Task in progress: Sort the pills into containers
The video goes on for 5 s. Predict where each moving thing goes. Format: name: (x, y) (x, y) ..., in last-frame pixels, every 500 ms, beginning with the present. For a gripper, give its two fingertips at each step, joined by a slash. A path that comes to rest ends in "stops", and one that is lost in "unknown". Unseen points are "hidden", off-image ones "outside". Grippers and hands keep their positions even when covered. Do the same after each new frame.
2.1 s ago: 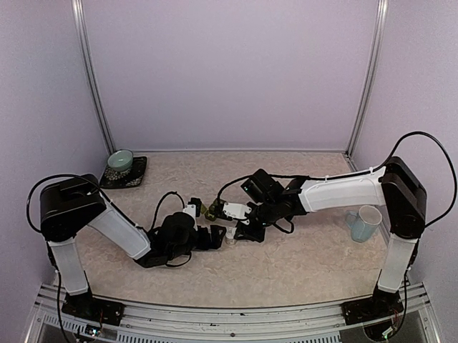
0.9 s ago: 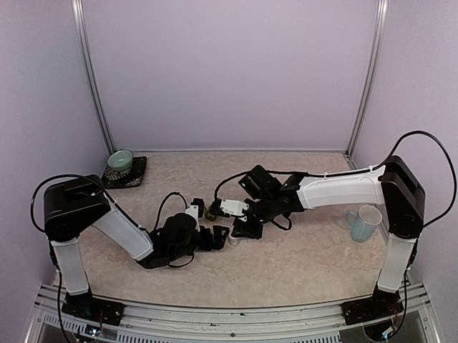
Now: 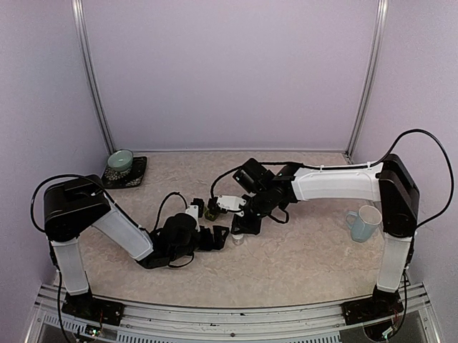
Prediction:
robot's left gripper: (204, 229)/(228, 230) (204, 229)/(228, 230) (195, 233)/(219, 233) (192, 235)/(217, 235) stops

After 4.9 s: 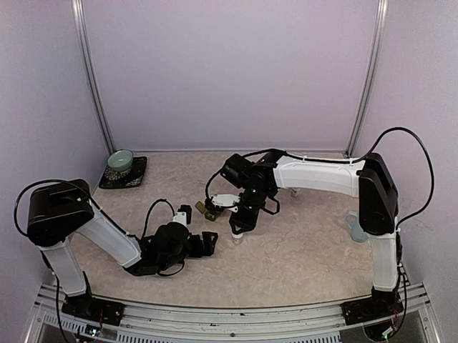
small white pill bottle: (238, 235) (238, 235) (238, 235) (238, 235) (238, 235) (238, 235) (238, 235) (238, 235) (236, 232) (232, 220) (228, 225)
robot's left gripper: (192, 235)/(217, 235) (192, 235)/(217, 235) (192, 235)/(217, 235) (194, 235)/(219, 236) (200, 233)/(224, 235) (195, 237)/(219, 240) (193, 238)/(218, 241) (193, 238)/(217, 241) (194, 237)/(217, 240) (203, 235)/(224, 246) (219, 228)/(237, 248)
robot's right gripper: (235, 233)/(237, 226) (237, 238)/(240, 229) (236, 242)/(241, 227) (242, 230)/(249, 214) (245, 236)/(251, 218) (236, 243)/(241, 225) (232, 237)/(238, 222) (233, 241)/(238, 227) (234, 240)/(237, 230) (230, 227)/(233, 217) (225, 234)/(226, 223)

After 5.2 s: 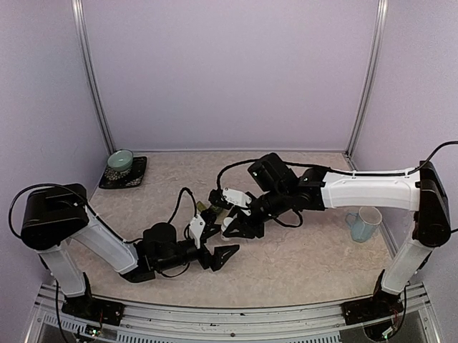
small white pill bottle: (227, 228) (227, 228) (226, 226) (226, 226) (226, 228) (226, 230) (228, 240) (228, 243) (228, 243) stops
robot's left gripper: (222, 228)/(238, 247) (224, 225)/(237, 244) (225, 224)/(236, 242) (224, 224)/(234, 239) (226, 227)/(233, 237) (226, 231)/(232, 241) (229, 241)/(233, 252) (230, 245)/(233, 256) (230, 245)/(233, 256) (230, 247)/(233, 259) (229, 248)/(232, 260)
robot's right gripper: (224, 235)/(226, 224) (224, 234)/(226, 223) (224, 233)/(225, 222) (224, 234)/(225, 223) (224, 234)/(225, 222) (230, 240)/(230, 217) (240, 240)/(236, 214) (233, 247)/(228, 223) (232, 244)/(228, 229) (231, 245)/(229, 236) (230, 247)/(228, 238)

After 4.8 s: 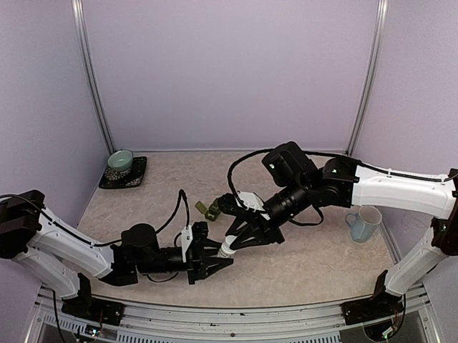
small white pill bottle: (228, 248) (225, 243) (221, 239) (216, 233) (211, 224) (212, 220) (217, 224) (219, 226) stops
robot's left gripper: (229, 248)/(232, 261) (227, 245)/(230, 257) (220, 239)/(228, 250) (212, 230)/(222, 240) (208, 224)/(219, 232) (211, 220)/(222, 229) (217, 223)/(227, 235) (221, 228)/(229, 240) stops
robot's right gripper: (231, 247)/(228, 238) (228, 244)/(226, 235) (224, 237)/(224, 229) (216, 229)/(218, 221) (211, 219)/(215, 212) (212, 213)/(215, 206) (217, 218)/(216, 209) (220, 225)/(218, 214) (222, 234)/(219, 216) (226, 234)/(224, 205) (223, 221)/(222, 190)

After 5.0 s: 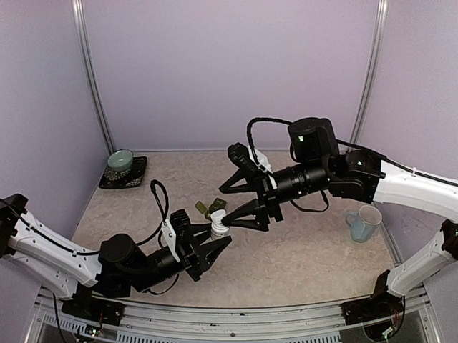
robot's right gripper: (223, 221)/(222, 190) (224, 225)/(219, 197) (224, 221)/(217, 201) (224, 225)/(215, 210) (224, 223)/(215, 211) (222, 222)/(215, 212) (221, 221)/(216, 214) (219, 219)/(215, 214) (226, 215)/(221, 208) (224, 213)/(219, 205) (222, 211)/(218, 203)

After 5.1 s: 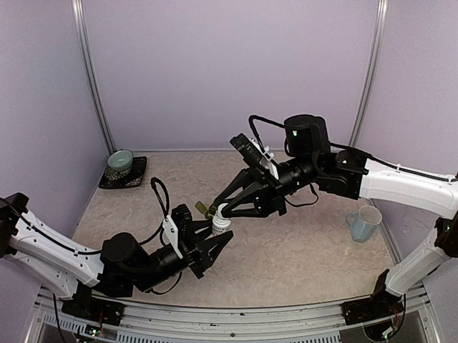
small white pill bottle: (221, 222) (222, 224) (222, 224) (222, 224) (220, 223) (220, 223) (220, 224) (220, 225) (216, 221) (212, 215) (209, 212)
robot's left gripper: (222, 221)/(231, 233) (223, 223)/(232, 234) (222, 222)/(232, 234) (222, 222)/(232, 234) (221, 222)/(230, 233) (220, 222)/(230, 233) (221, 223)/(231, 235) (220, 223)/(230, 235) (216, 219)/(226, 229) (207, 212)/(220, 220) (208, 208)/(221, 216)
robot's right gripper: (222, 212)/(218, 204) (221, 215)/(216, 207) (220, 215)/(216, 207) (220, 215)/(215, 206) (219, 214)/(214, 205) (218, 214)/(214, 206) (218, 218)/(214, 209) (217, 219)/(214, 210) (213, 212)/(211, 205) (203, 204)/(206, 197) (199, 204)/(207, 191)

